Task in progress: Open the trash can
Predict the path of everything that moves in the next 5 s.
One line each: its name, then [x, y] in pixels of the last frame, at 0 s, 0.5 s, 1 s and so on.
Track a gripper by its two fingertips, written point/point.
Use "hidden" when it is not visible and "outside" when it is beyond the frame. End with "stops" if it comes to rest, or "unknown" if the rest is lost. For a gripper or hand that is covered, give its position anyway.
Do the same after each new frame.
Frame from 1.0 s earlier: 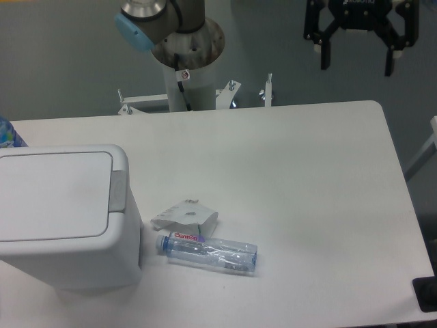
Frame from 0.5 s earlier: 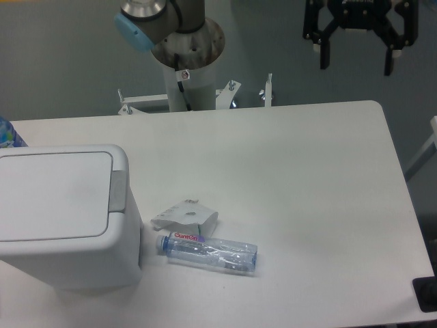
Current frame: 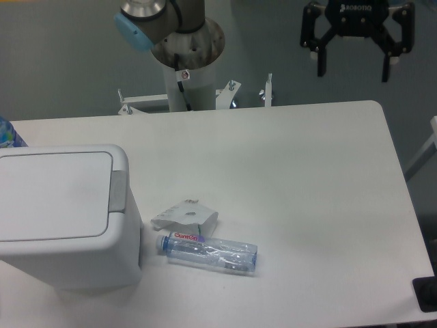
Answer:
gripper: [385, 80]/[326, 74] [358, 99]/[297, 98] [298, 128]/[240, 127] [231, 155]/[176, 155] [195, 173]/[142, 177] [176, 186]/[124, 190] [171, 190]/[120, 193] [169, 192]/[118, 195] [167, 195]/[117, 199] stops

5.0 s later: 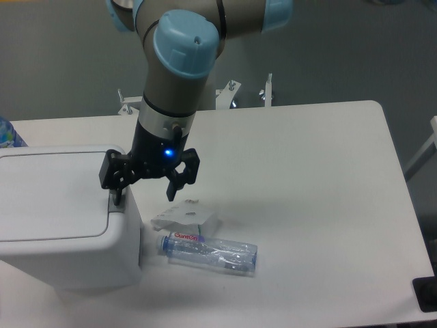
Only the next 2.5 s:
white trash can lid: [54, 196] [54, 196] [54, 196] [27, 189] [4, 195] [5, 195]
gripper: [169, 196]/[118, 199] [169, 197]/[119, 201] [169, 198]/[119, 201] [169, 199]/[120, 202] [169, 198]/[118, 201] [187, 190]/[132, 193]

